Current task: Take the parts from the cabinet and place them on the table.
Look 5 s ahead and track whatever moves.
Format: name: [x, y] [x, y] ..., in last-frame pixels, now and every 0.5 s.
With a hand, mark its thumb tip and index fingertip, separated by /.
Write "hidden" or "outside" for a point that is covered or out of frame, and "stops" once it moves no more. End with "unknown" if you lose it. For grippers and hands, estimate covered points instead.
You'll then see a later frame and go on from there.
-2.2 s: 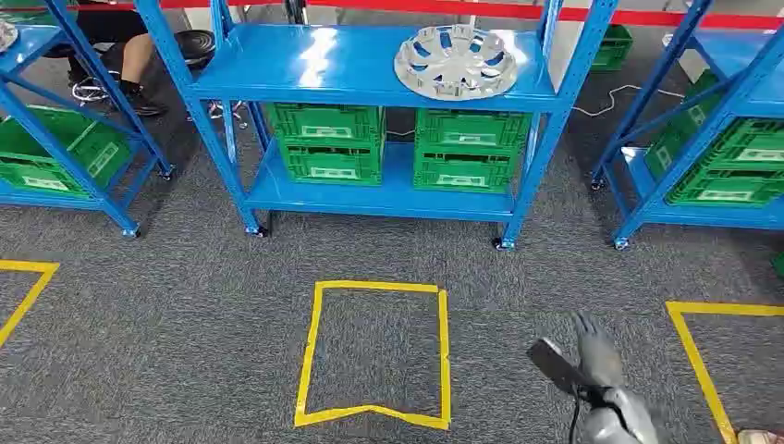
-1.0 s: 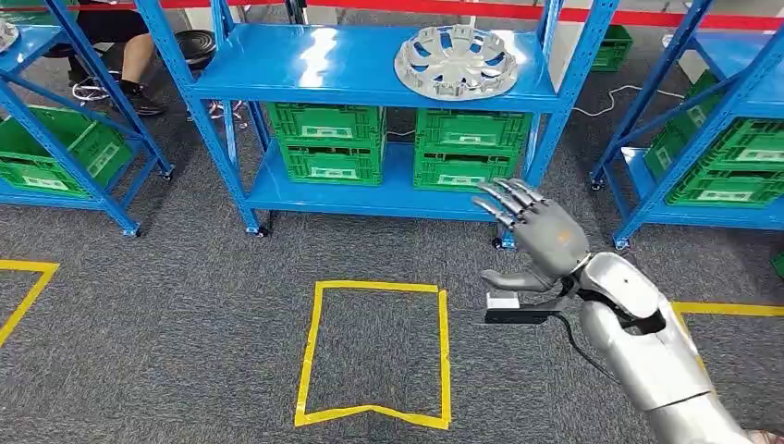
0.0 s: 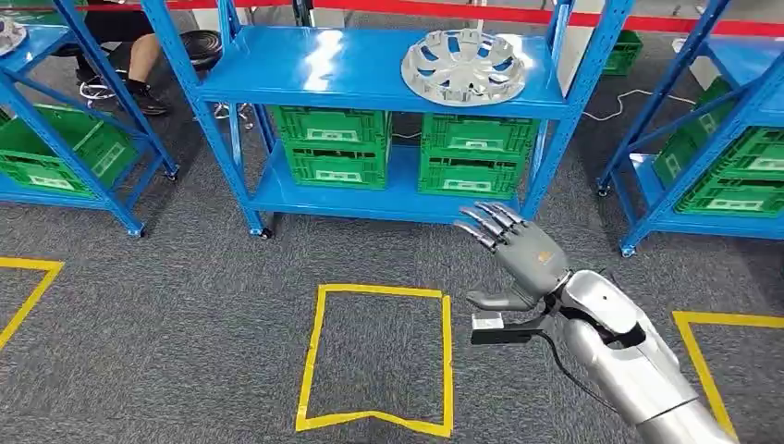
silver hubcap: [463, 67] [431, 76] [448, 98] [435, 120] [461, 144] [467, 170] [486, 204] [500, 235] [510, 253] [518, 258] [512, 259]
right robot hand: [467, 296]/[453, 223] [467, 298]/[456, 226] [467, 309]/[456, 238] [466, 308]/[457, 237] [475, 310]/[462, 238] [500, 295]/[494, 225] [524, 290]/[526, 223] [526, 289]/[533, 221] [517, 285]/[521, 215] [513, 280]/[508, 214] [514, 281]/[507, 219]

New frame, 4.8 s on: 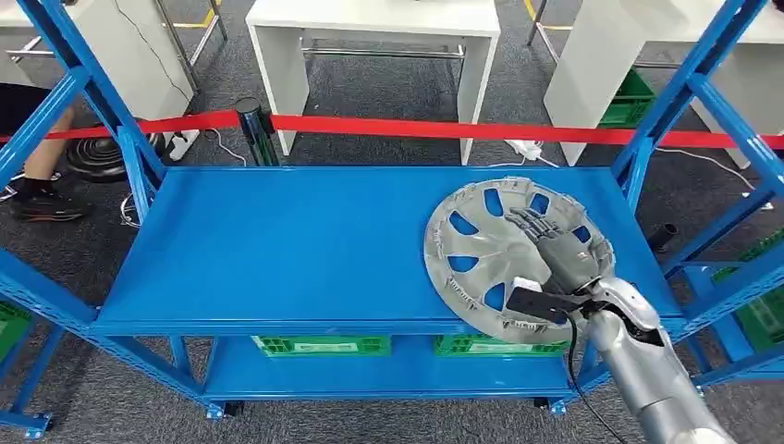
silver hubcap: [519, 260] [500, 258] [511, 256] [502, 242] [508, 242] [514, 243] [500, 239] [510, 239] [503, 232] [503, 222] [503, 218]
right robot hand: [512, 280]/[505, 216] [518, 283]/[511, 224] [519, 285]/[512, 226] [529, 277]/[533, 216] [539, 277]/[543, 213] [549, 277]/[552, 211] [632, 215]/[632, 137] [633, 234]/[619, 161] [622, 240]/[609, 166] [615, 250]/[605, 173] [607, 258]/[600, 182]

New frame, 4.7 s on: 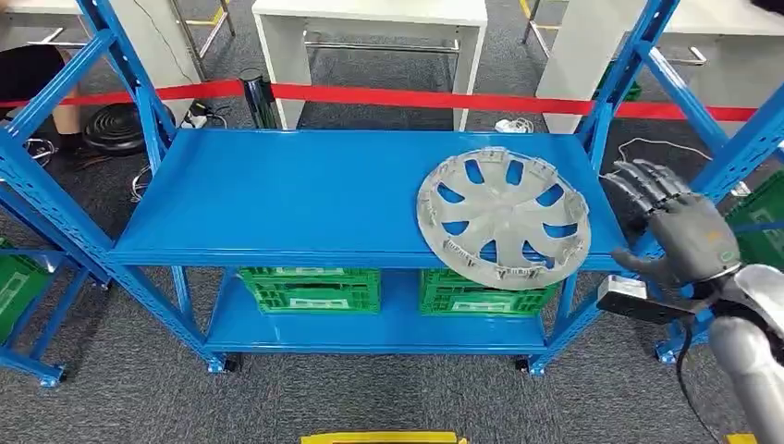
right robot hand: [612, 254]/[604, 175] [604, 261]/[598, 186] [587, 267]/[583, 201] [552, 269]/[550, 223] [543, 269]/[541, 226] [544, 267]/[544, 229] [546, 263]/[551, 236] [549, 259]/[557, 244] stops

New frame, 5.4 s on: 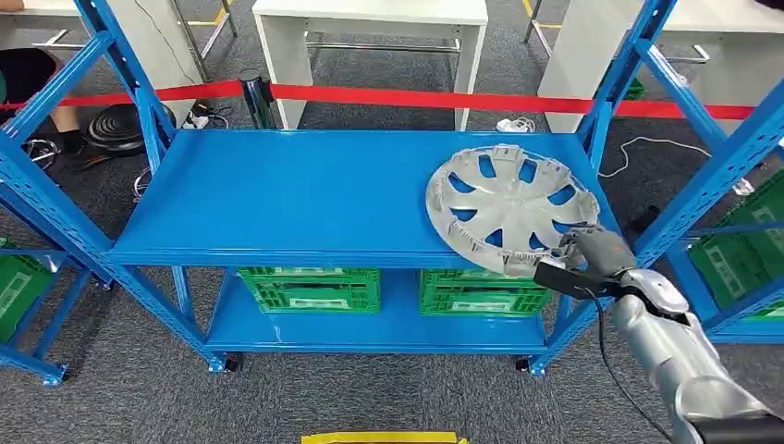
silver hubcap: [513, 210] [521, 200] [531, 185] [531, 165] [530, 154] [532, 157] [521, 177] [513, 170] [513, 166] [511, 173] [499, 181]
right robot hand: [554, 254]/[561, 239] [565, 238]/[571, 224] [574, 219]/[580, 203] [583, 195]/[586, 176] [589, 186]/[591, 164] [597, 190]/[598, 170] [588, 207]/[587, 189] [587, 196]/[585, 179] [590, 189]/[587, 172] [588, 198]/[586, 180] [581, 205]/[577, 187]

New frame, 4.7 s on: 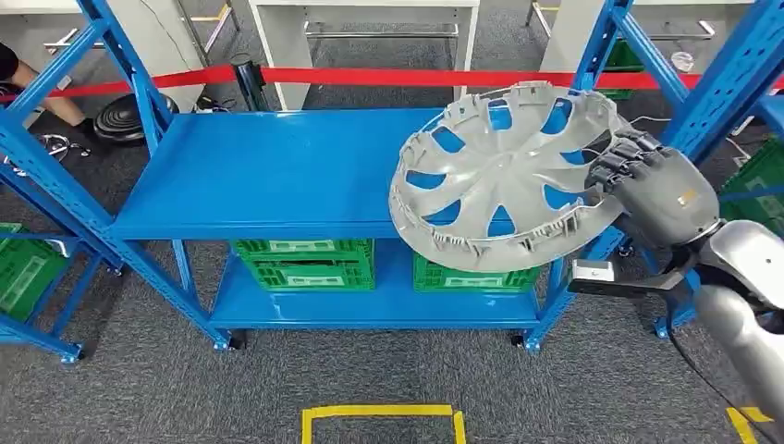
silver hubcap: [511, 175] [491, 184] [475, 170] [476, 170] [476, 169] [471, 169] [466, 167] [465, 178] [465, 180] [462, 179] [457, 183]
right robot hand: [588, 201]/[586, 183] [576, 207]/[572, 190] [559, 188]/[554, 172] [559, 188]/[554, 172] [558, 189]/[553, 172] [554, 188]/[549, 172] [551, 186]/[546, 170] [549, 195]/[544, 179] [548, 198]/[543, 182] [546, 200]/[541, 185] [539, 204]/[534, 188]

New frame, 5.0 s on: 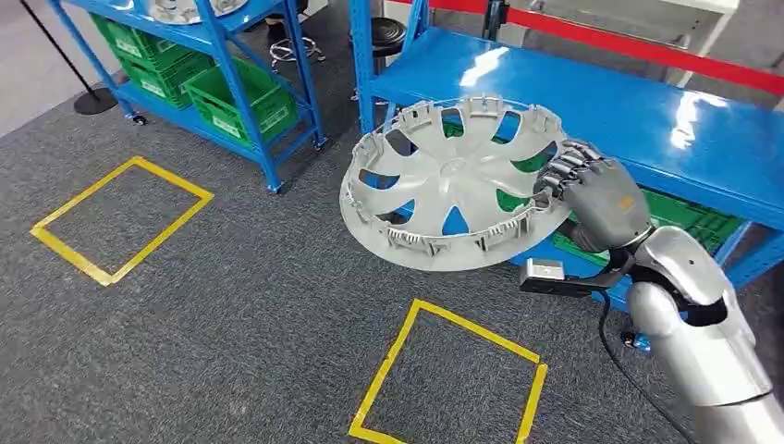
silver hubcap: [457, 183] [454, 204] [459, 221] [464, 238] [451, 236] [422, 222] [437, 257] [434, 259] [434, 251] [435, 237] [439, 219]
right robot hand: [539, 204]/[534, 188] [544, 223]/[539, 209] [549, 240]/[544, 225] [553, 256]/[549, 242] [540, 254]/[535, 239] [509, 238]/[504, 223] [518, 275]/[513, 260] [514, 277]/[509, 262] [512, 267]/[507, 253] [514, 253]/[509, 238] [519, 233]/[514, 218]

